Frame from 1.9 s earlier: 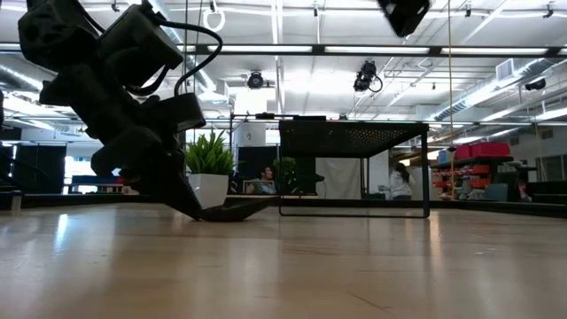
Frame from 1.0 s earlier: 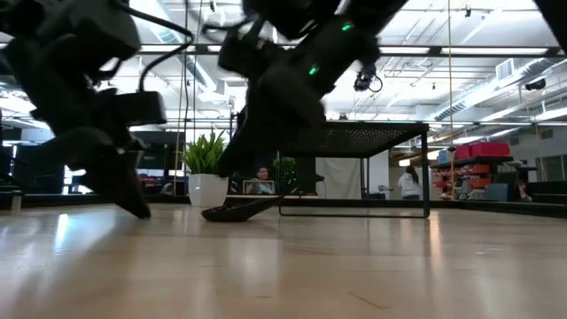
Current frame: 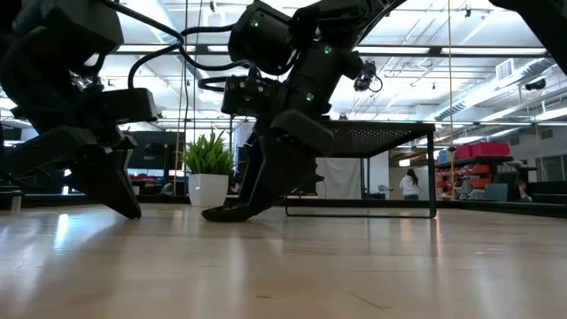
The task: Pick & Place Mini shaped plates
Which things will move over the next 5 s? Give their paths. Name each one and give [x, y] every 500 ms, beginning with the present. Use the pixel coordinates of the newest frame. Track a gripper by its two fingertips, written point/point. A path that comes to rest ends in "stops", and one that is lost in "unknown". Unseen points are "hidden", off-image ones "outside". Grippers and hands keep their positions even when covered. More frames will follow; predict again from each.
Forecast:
black spoon-shaped plate: [241, 209] [239, 211] [241, 218] [244, 222] [246, 220] [244, 197] [263, 43] [334, 77] [335, 107] [339, 117] [344, 121]
robot's left gripper: [137, 217]/[137, 217] [137, 216]/[137, 217] [138, 216]/[137, 216] [139, 215]/[139, 215] [140, 214]/[139, 215] [140, 214]/[139, 215] [142, 213]/[142, 213] [153, 206]/[153, 206] [168, 194]/[168, 194] [171, 190]/[171, 191] [171, 190]/[171, 190]
robot's right gripper: [252, 211]/[242, 203] [247, 207]/[237, 203] [259, 211]/[236, 207] [280, 228]/[247, 209] [295, 233]/[275, 222] [291, 215]/[283, 212] [290, 65]/[290, 73] [356, 72]/[363, 75] [329, 105]/[336, 108] [338, 116]/[343, 118] [341, 123]/[345, 124]

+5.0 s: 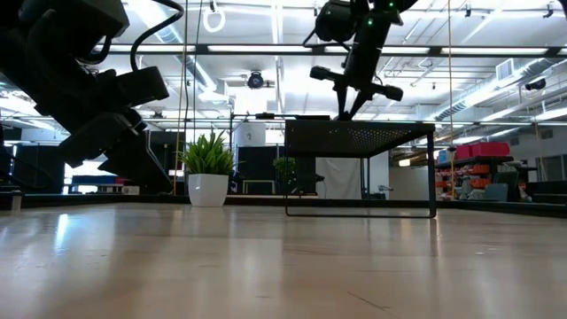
robot's left gripper: [171, 190]/[171, 190] [170, 191]/[170, 191] [170, 191]/[170, 191] [170, 191]/[170, 191] [170, 191]/[170, 191] [170, 191]/[170, 191] [170, 191]/[170, 191] [173, 189]/[173, 189] [204, 157]/[204, 157] [212, 146]/[212, 145] [226, 142]/[227, 142]
robot's right gripper: [341, 123]/[345, 124] [340, 123]/[345, 125] [339, 123]/[344, 124] [342, 125]/[347, 126] [342, 125]/[347, 126] [336, 122]/[349, 127] [329, 112]/[337, 115] [346, 29]/[347, 30] outside outside outside

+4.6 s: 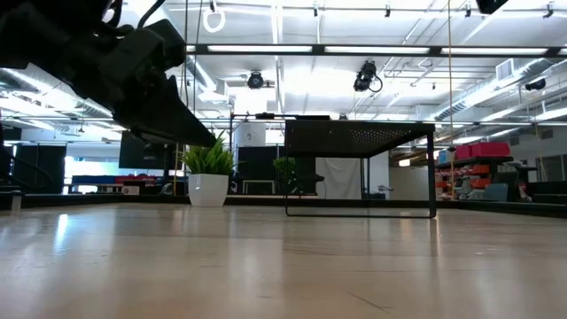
robot's left gripper: [215, 144]/[215, 144] [230, 131]/[230, 130] [223, 77]/[223, 76] [210, 85]/[210, 85] [160, 77]/[160, 77] [130, 51]/[130, 50] [123, 44]/[123, 44] [136, 55]/[136, 55] [148, 81]/[147, 79] stops
robot's right gripper: outside outside [476, 29]/[475, 29] [457, 67]/[456, 68] [453, 73]/[452, 74] [453, 73]/[452, 74] [453, 73]/[452, 74] [452, 72]/[452, 73] [453, 72]/[452, 73] [458, 63]/[457, 64] [461, 64]/[460, 65]

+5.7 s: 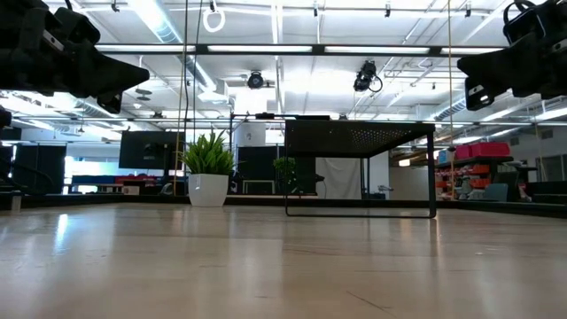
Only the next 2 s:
robot's left gripper: [149, 79]/[148, 77] [146, 80]/[144, 78] [123, 66]/[120, 65] [124, 52]/[121, 50] [125, 51]/[122, 50]

